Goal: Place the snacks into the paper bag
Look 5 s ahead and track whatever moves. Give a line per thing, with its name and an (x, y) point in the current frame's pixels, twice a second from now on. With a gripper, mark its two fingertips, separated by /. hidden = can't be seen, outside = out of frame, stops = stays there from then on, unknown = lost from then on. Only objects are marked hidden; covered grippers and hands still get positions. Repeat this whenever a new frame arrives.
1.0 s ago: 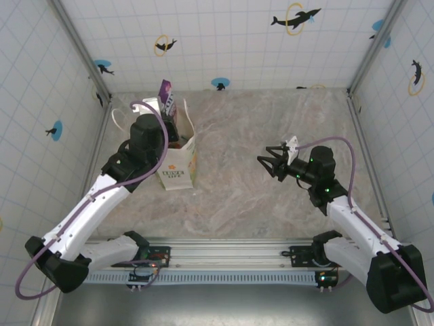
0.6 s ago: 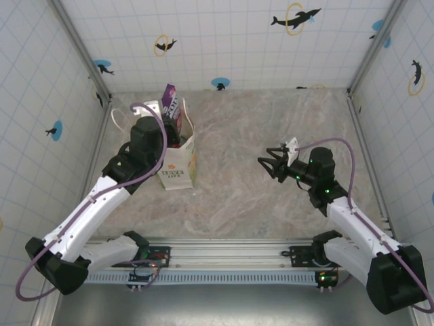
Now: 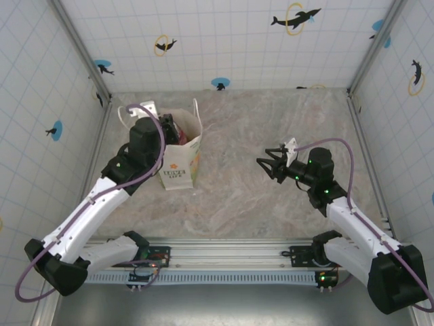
purple Fox's candy packet: (171, 132) (170, 133) (169, 134) (169, 134) (169, 134) (169, 134) (188, 133) (211, 132) (235, 131) (239, 130) (239, 130)
white paper bag: (171, 147) (170, 146) (170, 146) (170, 146) (170, 146) (170, 146) (189, 145) (213, 143) (237, 142) (241, 142) (241, 142)
yellow snack packet: hidden hidden (151, 133) (151, 133) (151, 133) (151, 133) (170, 131) (194, 129) (218, 127) stops
robot's left gripper: (162, 118)/(171, 116) (127, 104)/(141, 97) (96, 101)/(109, 92) (111, 113)/(120, 104) (122, 115)/(126, 109) (125, 109)/(125, 109) (139, 106)/(139, 106) (178, 96)/(178, 96) (208, 103)/(208, 103) (185, 91)/(197, 87) (136, 120)/(159, 114)
robot's right gripper: (257, 159)/(265, 151) (243, 153)/(250, 145) (213, 123)/(220, 120) (194, 104)/(199, 106) (182, 102)/(186, 105) (185, 100)/(185, 100) (195, 92)/(195, 92) (237, 76)/(238, 77) (267, 100)/(267, 100) (289, 88)/(295, 92) (308, 107)/(326, 115)

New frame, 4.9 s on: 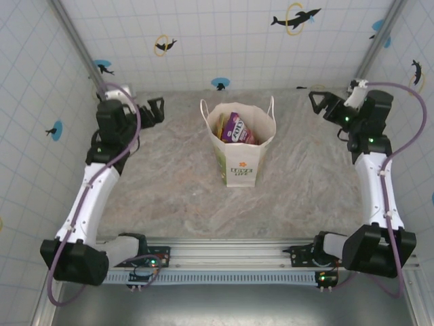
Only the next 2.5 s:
robot's left gripper: (140, 105)/(162, 99) (129, 157)/(152, 151) (127, 170)/(150, 164) (122, 167)/(145, 161) (121, 172)/(143, 165) (121, 172)/(143, 165)
robot's right gripper: (311, 93)/(327, 101) (302, 150)/(321, 157) (296, 167)/(317, 170) (297, 170)/(319, 172) stops

